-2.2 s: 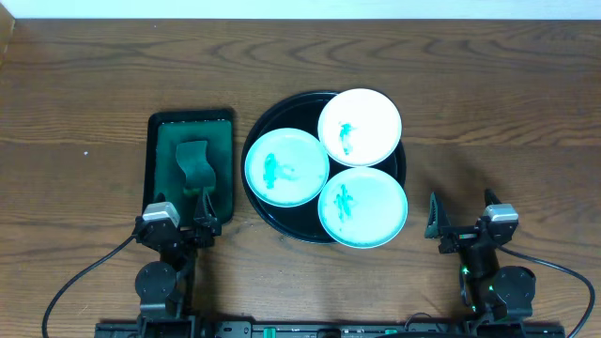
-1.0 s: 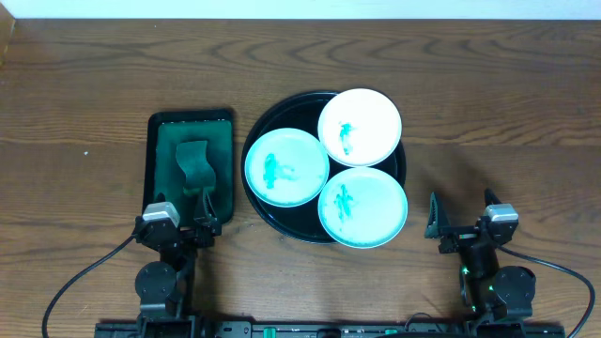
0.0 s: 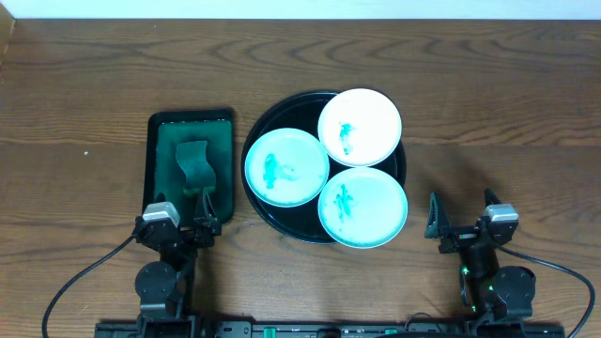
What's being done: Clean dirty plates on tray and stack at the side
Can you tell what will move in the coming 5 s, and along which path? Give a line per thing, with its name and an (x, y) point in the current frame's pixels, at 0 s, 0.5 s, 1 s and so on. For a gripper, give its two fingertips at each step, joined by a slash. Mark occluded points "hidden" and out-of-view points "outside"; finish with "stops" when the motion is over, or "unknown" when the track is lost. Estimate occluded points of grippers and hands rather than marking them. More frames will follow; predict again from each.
robot's left gripper: (164, 197)/(202, 190) (164, 197)/(202, 190) (165, 197)/(203, 191) (165, 187)/(204, 180) (155, 154)/(198, 143) (159, 160)/(202, 149) stops
robot's right gripper: (435, 193)/(484, 190) (435, 193)/(484, 190) (435, 193)/(484, 190) (435, 193)/(484, 190) (435, 193)/(484, 190) (435, 193)/(483, 191) (394, 221)/(426, 200) (402, 199)/(442, 182) (387, 124)/(433, 116) (334, 139)/(374, 128) (316, 141)/(348, 137)

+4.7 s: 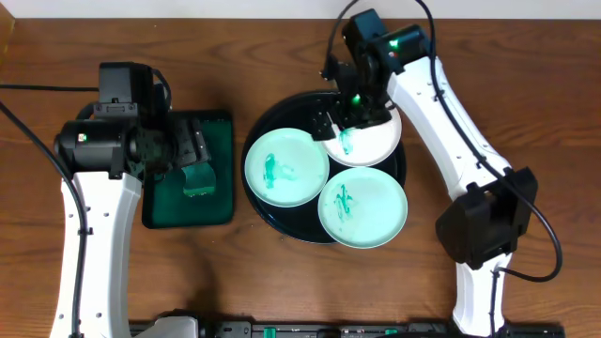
mint green plate: (362, 207) (362, 207) (362, 207) (364, 205) (365, 204) (365, 204) (367, 202) (370, 201) stops
white plate: (360, 128) (360, 128) (360, 128) (357, 126) (356, 125) (356, 125) (354, 124) (351, 123) stops
green sponge: (195, 168) (195, 168) (195, 168) (195, 168) (195, 168) (195, 168) (194, 168) (193, 169) (193, 169) (193, 160) (199, 152)
robot's left gripper: (159, 157)/(201, 145) (159, 157)/(201, 145) (159, 157)/(201, 145) (159, 157)/(201, 145) (161, 154)/(198, 144) (177, 153)/(200, 147) (194, 172)/(211, 169) (189, 165)/(200, 163) (192, 167)/(195, 166) (190, 159)/(192, 159) (194, 148)/(196, 148)
robot's right gripper: (315, 135)/(353, 125) (311, 166)/(341, 162) (310, 171)/(334, 170) (324, 171)/(324, 171) (324, 171)/(324, 171) (324, 172)/(324, 172) (325, 175)/(325, 175) stops

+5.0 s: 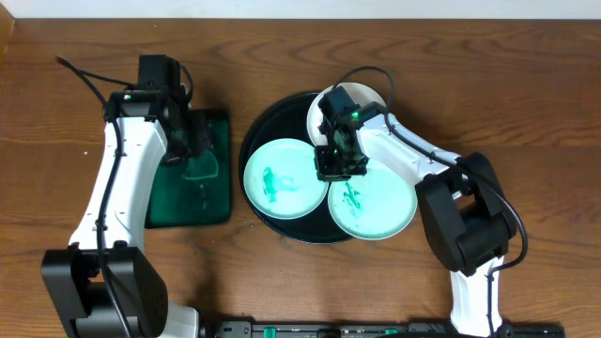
green sponge: (199, 152) (199, 152) (210, 160) (243, 167) (272, 174) (297, 181) (268, 181) (267, 173) (295, 175) (287, 183) (270, 182)
robot's left gripper: (194, 148)/(196, 148) (195, 148)/(197, 148) (207, 156)/(209, 155) (267, 154)/(268, 154) (266, 172)/(268, 171) (312, 178)/(314, 178) (261, 182)/(263, 181) (265, 178)/(267, 178) (313, 170)/(315, 170) (294, 197)/(296, 196) (256, 180)/(258, 180)

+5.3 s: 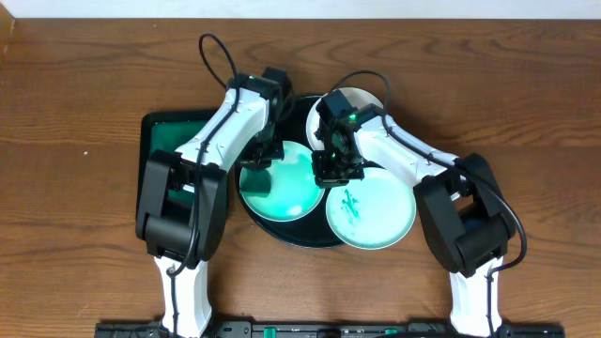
mint green plate: (282, 181) (283, 186) (273, 192) (304, 168) (334, 144) (331, 145) (332, 139) (326, 135) (324, 140) (324, 149) (358, 129)
green sponge: (259, 172) (229, 150) (195, 165) (197, 165) (199, 164) (201, 178) stops
robot's left gripper: (254, 168)/(256, 168) (218, 149)/(220, 149) (189, 161)/(191, 160) (192, 159)/(194, 158) (194, 160)/(196, 159) (197, 174)/(200, 173) (177, 182)/(209, 172) stops
robot's right gripper: (323, 185)/(323, 185) (322, 182)/(322, 182) (312, 171)/(312, 171) (342, 145)/(342, 145) (370, 122)/(370, 122) (351, 125)/(351, 125) (352, 114)/(352, 114) (330, 118)/(330, 118) (335, 123)/(335, 123) (335, 133)/(335, 133) (381, 116)/(381, 116)

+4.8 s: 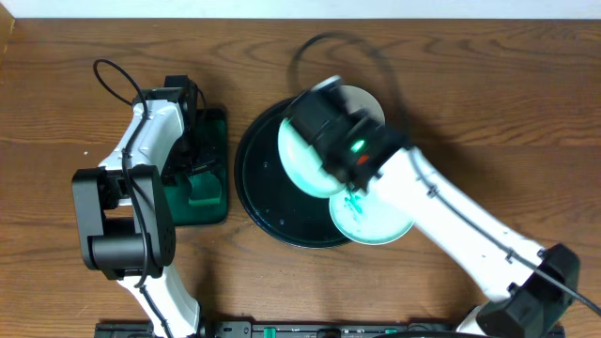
mint green plate: (321, 152) (413, 95) (478, 112) (483, 128) (487, 131) stops
mint green plate: (374, 204) (374, 204) (374, 204) (374, 204) (374, 204) (374, 204) (374, 204) (376, 208) (377, 207) (368, 217) (368, 238)
robot's right gripper: (353, 128)/(353, 128) (463, 102)/(463, 102) (519, 126)/(519, 126) (524, 149)/(524, 149) (513, 140)/(531, 151) (460, 142)/(474, 146) (410, 196)/(435, 202) (405, 207)/(413, 210) (407, 208)/(410, 209) (397, 212)/(404, 213) (397, 204)/(409, 205)

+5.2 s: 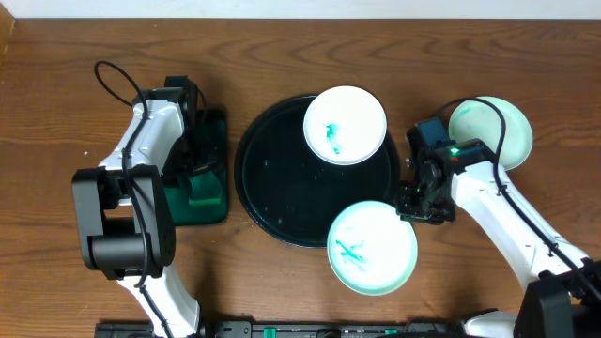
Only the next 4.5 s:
mint green plate: (372, 248) (375, 253) (373, 254) (372, 255) (371, 255) (368, 249) (362, 240) (357, 236) (353, 227) (352, 226)
robot's right gripper: (403, 216)/(415, 217) (413, 243)/(433, 246) (397, 242)/(417, 245) (396, 237)/(413, 240) (411, 209)/(414, 209) (366, 223)/(366, 223) (349, 217)/(349, 217) (338, 203)/(338, 203) (328, 186)/(328, 186) (363, 178)/(370, 177)

